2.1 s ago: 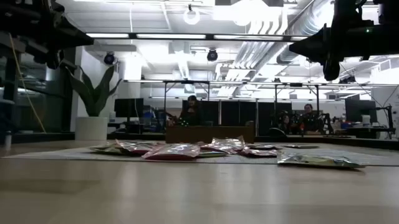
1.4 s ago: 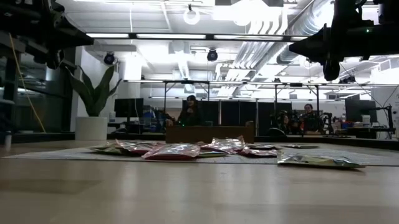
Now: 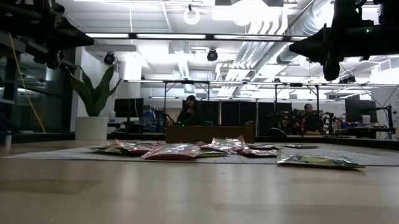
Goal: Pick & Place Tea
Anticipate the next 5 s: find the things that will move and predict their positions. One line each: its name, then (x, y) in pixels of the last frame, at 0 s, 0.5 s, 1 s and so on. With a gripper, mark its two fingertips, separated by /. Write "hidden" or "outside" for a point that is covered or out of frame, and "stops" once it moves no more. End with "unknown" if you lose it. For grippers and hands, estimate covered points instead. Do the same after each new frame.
robot's left gripper: (95, 44)/(95, 43) (93, 54)/(93, 53) (98, 45)/(98, 44) (118, 58)/(119, 55) (128, 86)/(131, 78) (130, 105)/(135, 102) (141, 114)/(143, 114) (140, 125)/(137, 125) (140, 137)/(138, 138) (140, 139)/(138, 140) (138, 143)/(136, 143)

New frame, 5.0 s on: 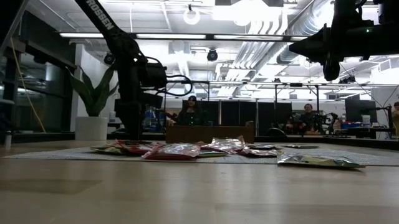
red tea packet: (136, 143) (136, 143) (136, 142) (138, 138) (146, 123) (159, 104) (181, 88) (201, 83) (197, 100) (189, 106) (183, 111)
green tea packet: (319, 161) (321, 161) (327, 161) stops
robot's left gripper: (138, 143)/(136, 143) (136, 143)/(136, 143) (135, 143)/(135, 143) (141, 127)/(141, 127) (157, 101)/(157, 101) (158, 92)/(158, 92) (182, 71)/(182, 71) (195, 73)/(195, 73) (194, 87)/(194, 87) (185, 90)/(185, 90) (182, 94)/(182, 94)

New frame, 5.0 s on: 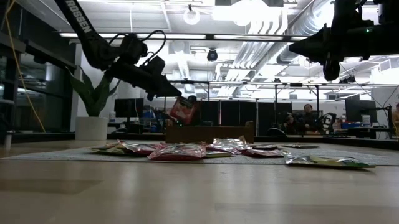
red tea packet: (183, 111) (184, 117) (184, 122) (185, 125) stops
robot's left gripper: (182, 94)/(182, 94) (184, 104)/(184, 104) (184, 107)/(184, 107) (182, 111)/(182, 111) (182, 110)/(185, 107) (186, 82)/(189, 76) (154, 92)/(159, 81) (142, 94)/(151, 83) (103, 127)/(118, 113) (121, 126)/(137, 110) (124, 139)/(143, 126)

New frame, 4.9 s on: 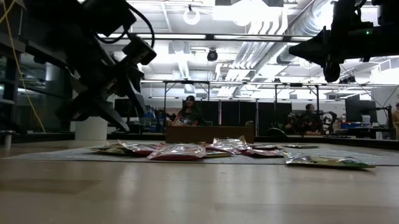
red tea packet: (143, 148) (143, 148) (143, 148) (145, 147) (146, 146) (148, 144) (152, 119) (171, 81) (185, 76) (187, 104) (182, 115)
red tea packet: (178, 152) (178, 152) (178, 152) (182, 152) (186, 151) (190, 150) (189, 154) stops
green tea packet: (328, 161) (328, 161) (328, 161) (331, 161) (335, 161) stops
robot's left gripper: (129, 132)/(147, 117) (117, 142)/(137, 131) (116, 145)/(136, 134) (130, 150)/(150, 137) (135, 145)/(142, 141) (141, 138)/(141, 138) (140, 107)/(140, 107) (166, 63)/(166, 63) (183, 59)/(183, 59) (185, 97)/(185, 97) (181, 106)/(181, 106)

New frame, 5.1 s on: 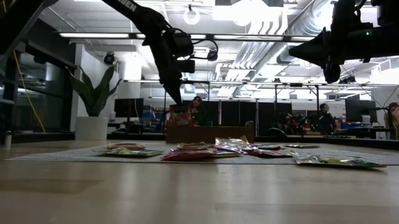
red tea packet: (181, 116) (181, 116) (182, 125) (182, 129) stops
robot's left gripper: (181, 106)/(181, 106) (181, 105)/(181, 105) (180, 114)/(180, 114) (183, 101)/(184, 100) (180, 73)/(180, 65) (205, 55)/(205, 44) (213, 78)/(212, 67) (216, 110)/(213, 101) (222, 130)/(220, 125) (221, 132)/(218, 128) (207, 148)/(203, 143)

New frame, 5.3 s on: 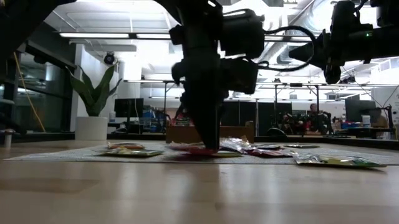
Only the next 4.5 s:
red tea packet: (192, 149) (192, 145) (192, 141) (196, 144) (195, 123) (193, 108) (190, 106) (188, 108) (186, 115) (184, 124)
robot's left gripper: (213, 154)/(211, 151) (209, 162)/(207, 160) (206, 162)/(206, 162) (209, 140)/(209, 140) (210, 109)/(210, 109) (203, 99)/(203, 99) (195, 92)/(195, 92) (198, 94)/(198, 94) (192, 108)/(192, 108) (189, 118)/(189, 118)

